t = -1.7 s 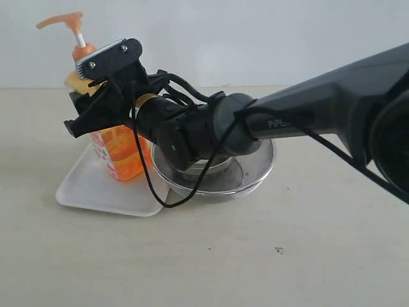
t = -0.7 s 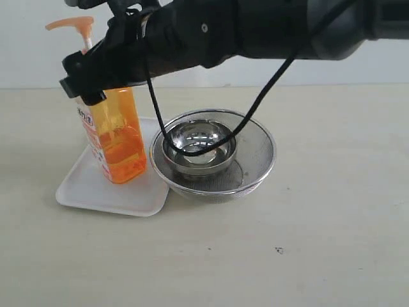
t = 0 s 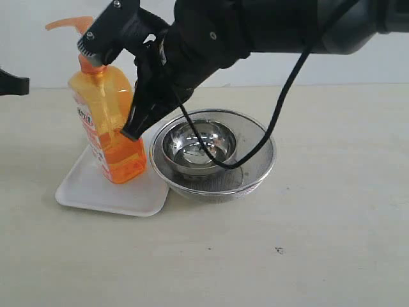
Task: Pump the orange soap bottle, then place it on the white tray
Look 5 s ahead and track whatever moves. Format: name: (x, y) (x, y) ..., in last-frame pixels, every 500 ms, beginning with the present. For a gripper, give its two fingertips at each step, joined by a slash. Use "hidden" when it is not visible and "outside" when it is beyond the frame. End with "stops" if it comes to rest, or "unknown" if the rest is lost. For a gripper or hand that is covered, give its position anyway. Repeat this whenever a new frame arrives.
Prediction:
robot's left gripper: outside (41, 97)/(44, 98) (39, 75)/(41, 76) (49, 85)/(51, 86) (68, 96)/(69, 97) (64, 92)/(66, 92) (69, 88)/(71, 88) (79, 93)/(81, 93) (57, 97)/(60, 97) (49, 139)/(52, 140) (60, 173)/(62, 173)
robot's right gripper: (148, 99)/(148, 98) (197, 58)/(197, 58) (176, 63)/(176, 63) (159, 71)/(159, 71) (132, 81)/(132, 81) (129, 94)/(129, 94) (124, 97)/(124, 97) (125, 102)/(125, 102) (149, 89)/(149, 89) (221, 36)/(221, 36) (239, 18)/(239, 18)

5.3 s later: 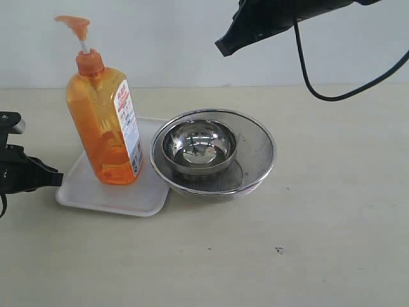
orange soap pump bottle: (105, 119) (109, 119) (112, 120) (121, 120) stops
white rectangular tray: (119, 168) (124, 168) (128, 168) (136, 168) stops
metal mesh strainer: (213, 155) (217, 155) (221, 155) (231, 154) stops
small steel bowl: (199, 148) (203, 148) (207, 148) (216, 147) stops
robot's left gripper: (53, 174)/(55, 174) (57, 183)/(59, 183) (65, 192)/(67, 192) (60, 194)/(62, 195) (2, 69)/(6, 69) outside outside stops
robot's right gripper: (239, 19)/(239, 19) (238, 17)/(238, 17) (237, 12)/(237, 12) (237, 9)/(237, 9) outside (392, 10)/(392, 10) outside outside outside outside outside

